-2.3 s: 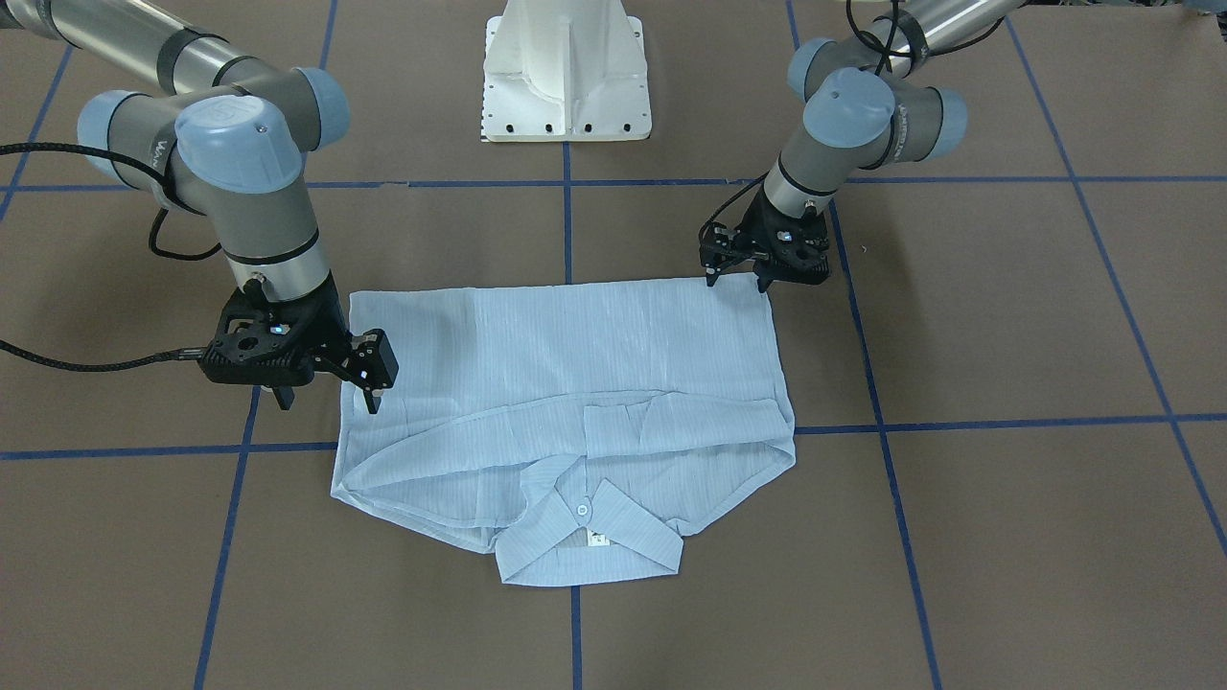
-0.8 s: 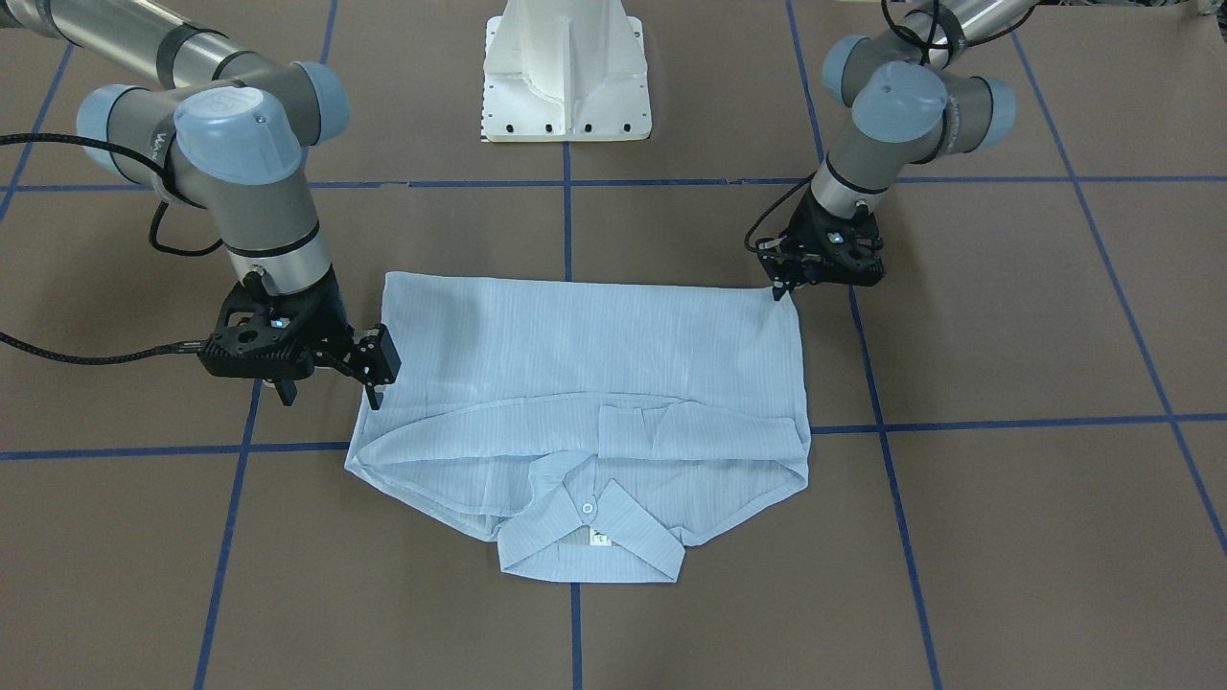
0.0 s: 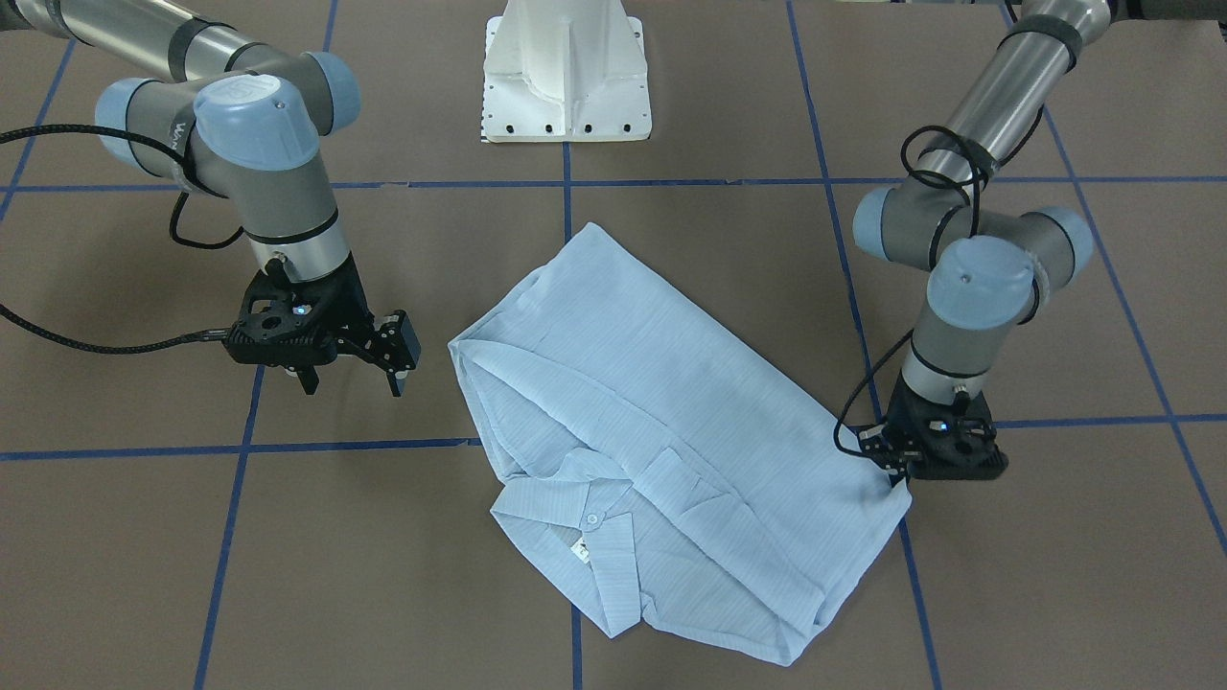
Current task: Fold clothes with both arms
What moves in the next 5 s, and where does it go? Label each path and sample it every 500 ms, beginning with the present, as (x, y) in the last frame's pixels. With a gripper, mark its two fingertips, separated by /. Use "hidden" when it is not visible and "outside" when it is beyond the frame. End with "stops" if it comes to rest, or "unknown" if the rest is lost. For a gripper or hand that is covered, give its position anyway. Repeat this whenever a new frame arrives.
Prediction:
light blue collared shirt: (667, 450) (680, 467) (693, 483) (702, 495) (702, 495) (701, 494) (699, 494) (697, 493) (663, 475) (602, 439) (582, 422)
robot's left gripper: (898, 486)/(897, 486) (930, 590)/(927, 590) (1001, 542)/(932, 527) (1014, 488)/(938, 471) (1012, 477)/(938, 462) stops
robot's right gripper: (397, 391)/(318, 389) (414, 374)/(336, 375) (469, 373)/(393, 371) (550, 426)/(480, 409) (559, 440)/(501, 426) (549, 427)/(507, 419) (542, 426)/(510, 420) (530, 417)/(530, 417) (508, 383)/(508, 383) (465, 299)/(465, 299) (453, 288)/(453, 287)

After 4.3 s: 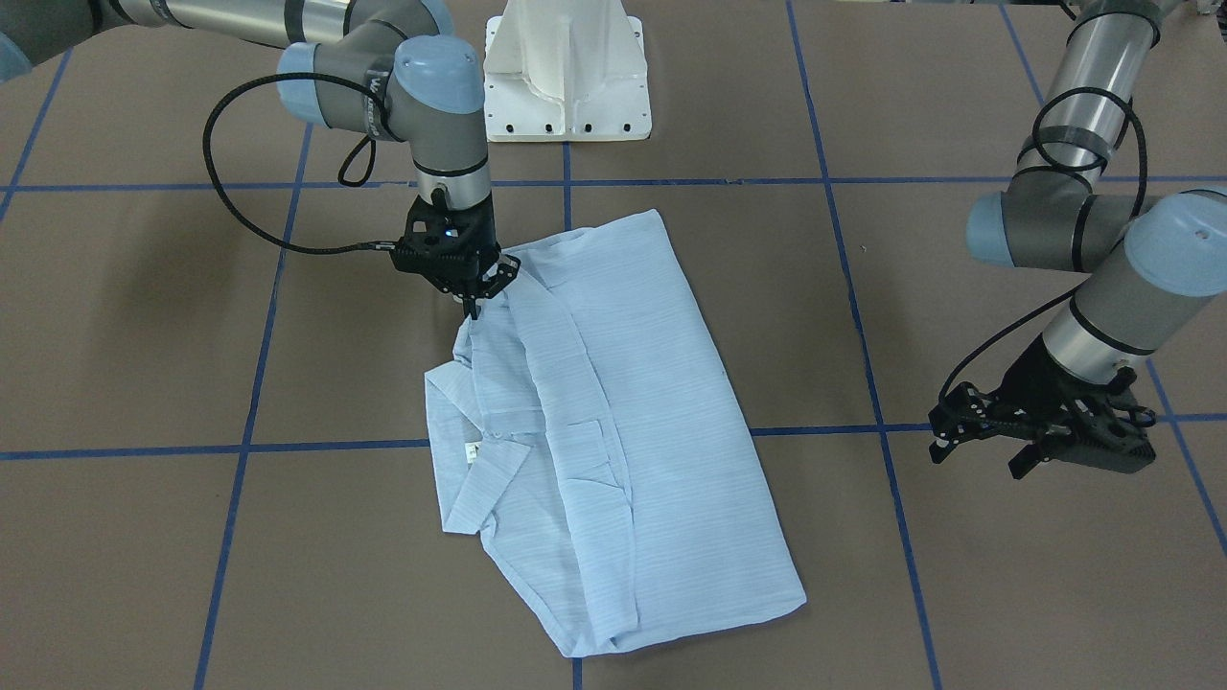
light blue collared shirt: (608, 445) (589, 427) (571, 412) stops
robot's right gripper: (474, 317)/(474, 317) (461, 285)/(461, 285) (445, 301)/(437, 300) (504, 306)/(441, 304) (565, 312)/(497, 317) (553, 299)/(490, 308) (550, 299)/(490, 307) (544, 303)/(486, 312) (518, 308)/(461, 317) (432, 328)/(370, 339) (372, 314)/(303, 325)

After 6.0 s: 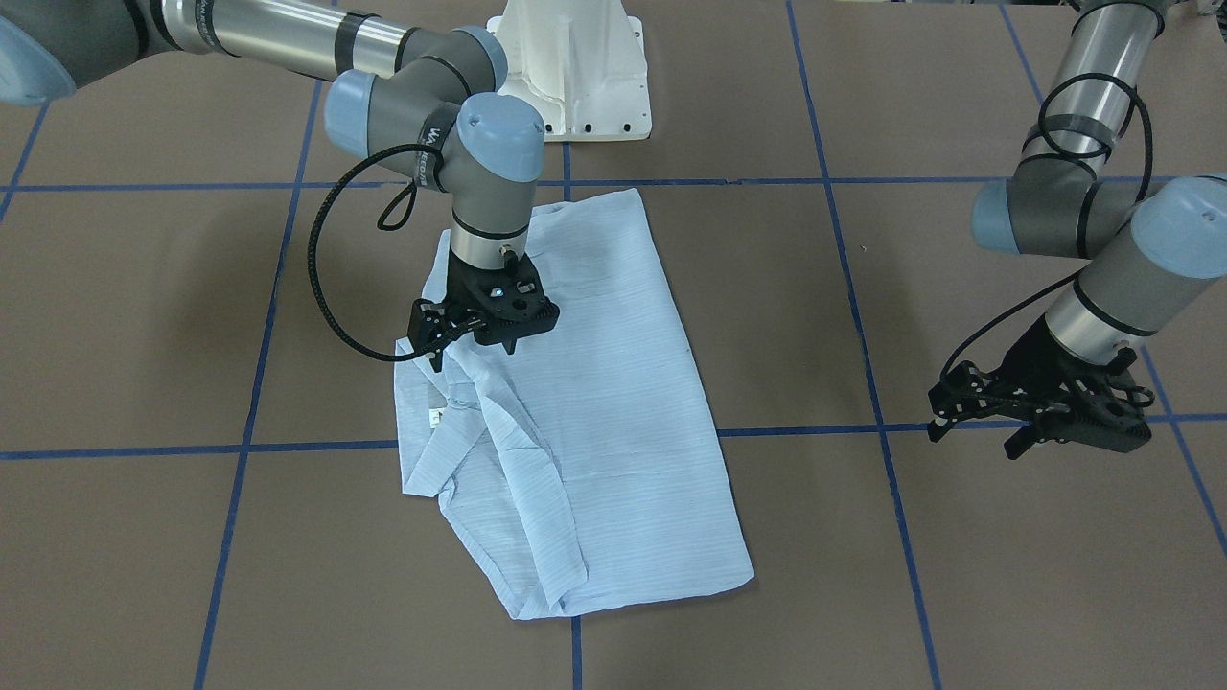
robot's left gripper: (1004, 454)/(933, 437) (1005, 454)/(933, 437) (1005, 454)/(933, 437) (1004, 454)/(932, 437) (991, 449)/(920, 431) (825, 341)/(765, 329) (705, 231)/(647, 230) (675, 206)/(619, 207) (658, 215)/(615, 216) (652, 214)/(616, 216) (643, 212)/(615, 213)
robot's right gripper: (505, 351)/(439, 368) (501, 352)/(439, 369) (476, 359)/(416, 377) (383, 398)/(315, 419) (368, 386)/(290, 406) (414, 344)/(336, 356) (430, 309)/(355, 320) stops

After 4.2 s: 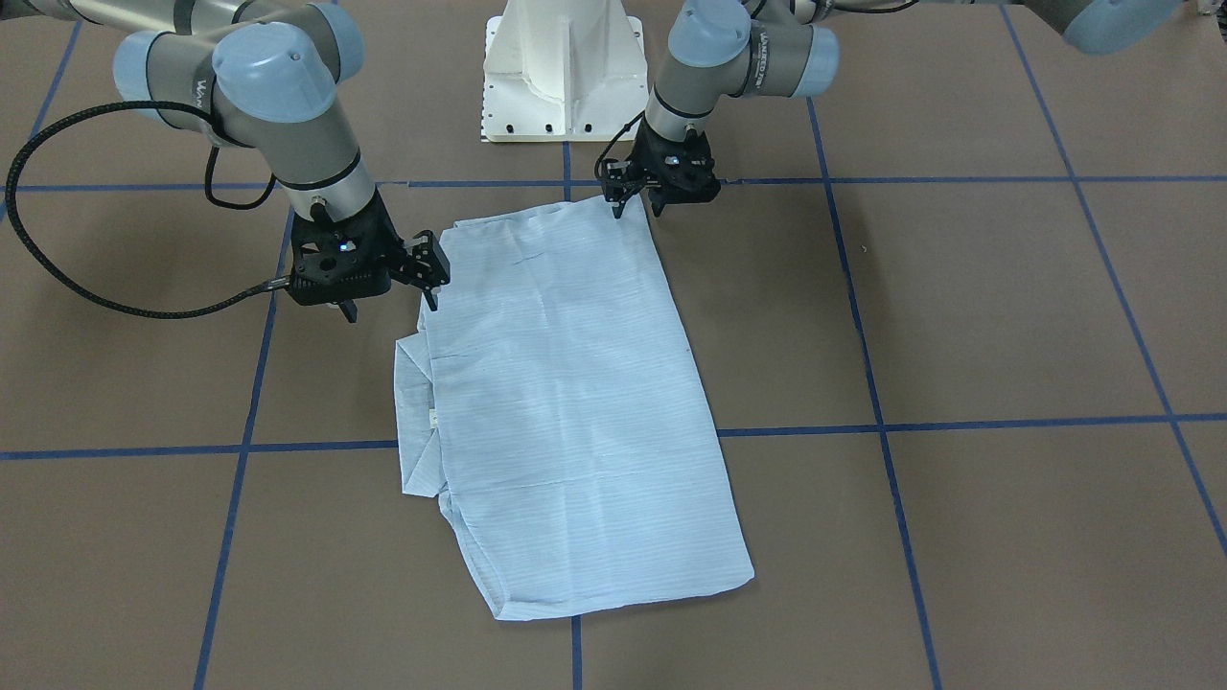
robot's left gripper: (654, 215)/(616, 217) (648, 213)/(615, 214) (633, 213)/(623, 213) stops
robot's right gripper: (433, 307)/(358, 318) (433, 307)/(358, 318) (433, 306)/(359, 317) (454, 271)/(384, 272) (501, 220)/(447, 204) (505, 231)/(461, 207) (505, 241)/(465, 218) stops

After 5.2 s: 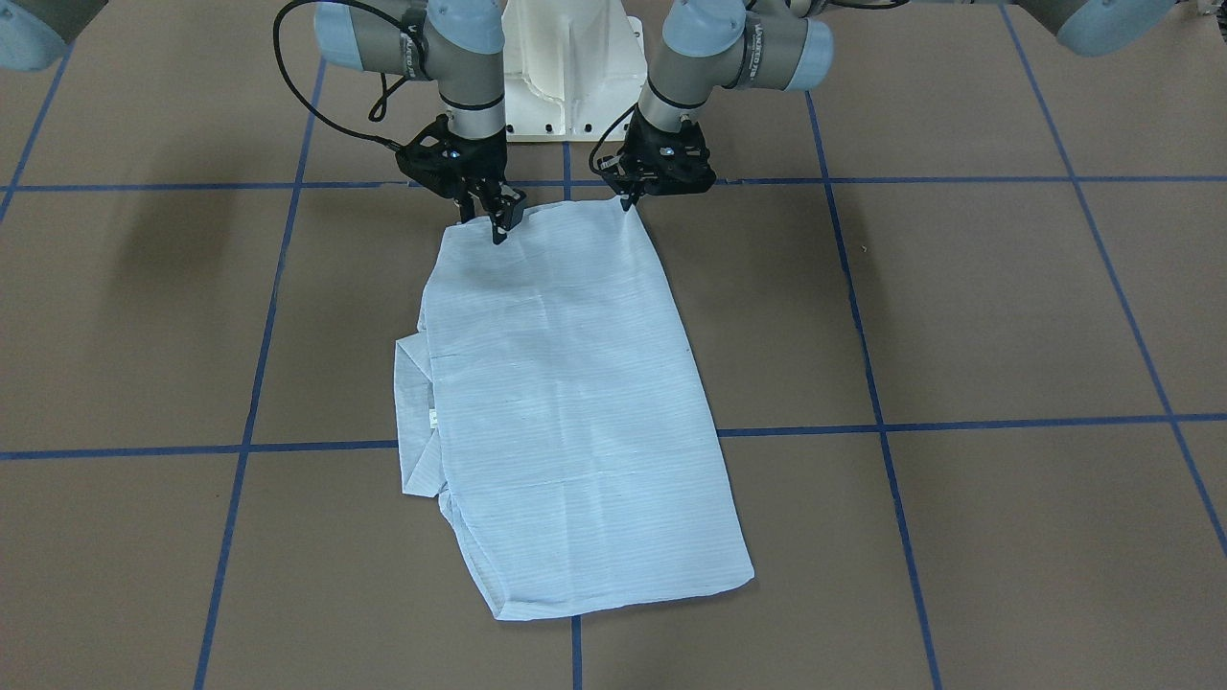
light blue collared shirt: (571, 412) (571, 412) (571, 408) (565, 371) (559, 334) (554, 305) (555, 335) (558, 357) (561, 371) (565, 384) (566, 387)
robot's left gripper: (626, 210)/(626, 210) (627, 210)/(626, 210) (624, 206)/(624, 206) (609, 160)/(609, 160) (614, 98)/(614, 98) (639, 144)/(638, 144) (658, 223)/(658, 223) (667, 310)/(667, 310) (674, 402)/(673, 402) (688, 446)/(686, 446) (733, 437)/(675, 436)
robot's right gripper: (501, 242)/(468, 222) (488, 234)/(487, 233) (493, 230)/(492, 229) (493, 171)/(492, 171) (493, 98)/(493, 98) (496, 141)/(495, 141) (498, 207)/(496, 207) (509, 300)/(508, 299) (513, 389)/(512, 389) (514, 426)/(512, 425) (532, 438)/(484, 423)

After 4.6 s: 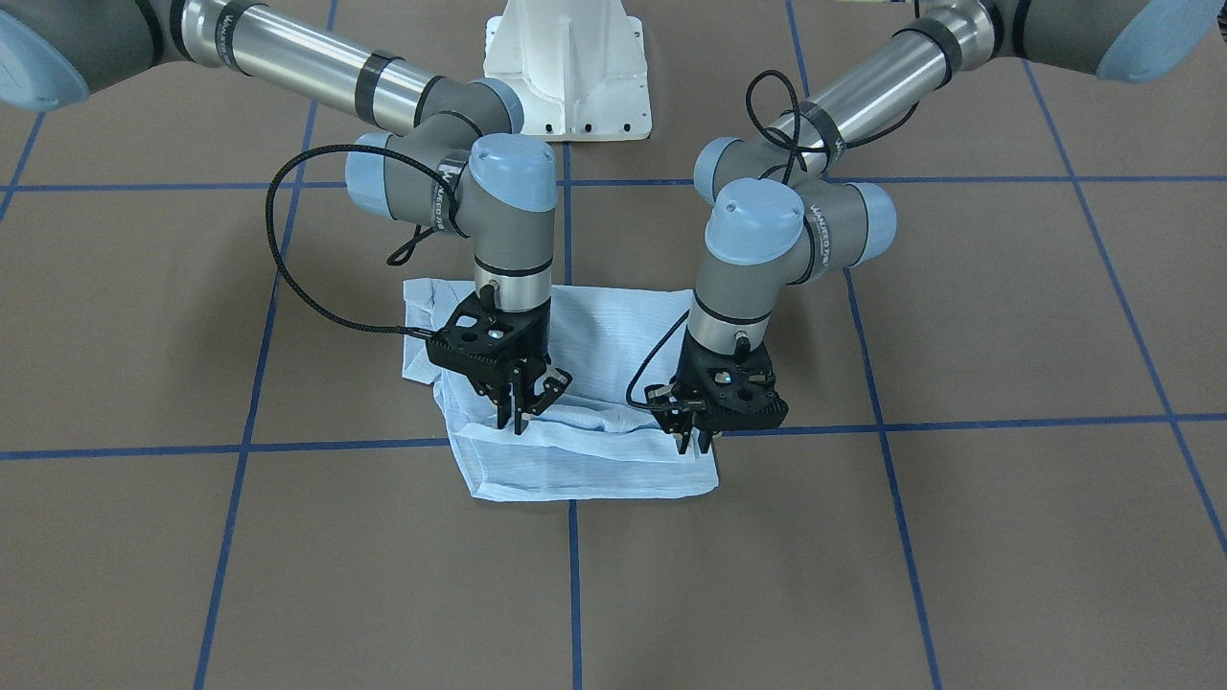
robot's left gripper: (694, 450)/(688, 450) (742, 427)/(677, 425) (702, 401)/(635, 396) (702, 447)/(635, 447) (749, 501)/(678, 506) (757, 483)/(683, 486) (819, 374)/(741, 366) (851, 324)/(772, 309) (1044, 301)/(956, 277) outside/(1153, 233) outside
robot's right gripper: (516, 430)/(510, 428) (535, 436)/(473, 418) (516, 425)/(445, 410) (510, 422)/(438, 408) (504, 423)/(433, 408) (487, 425)/(415, 414) (395, 433)/(315, 428) (332, 399)/(249, 401) (202, 333)/(116, 343) (23, 301)/outside outside

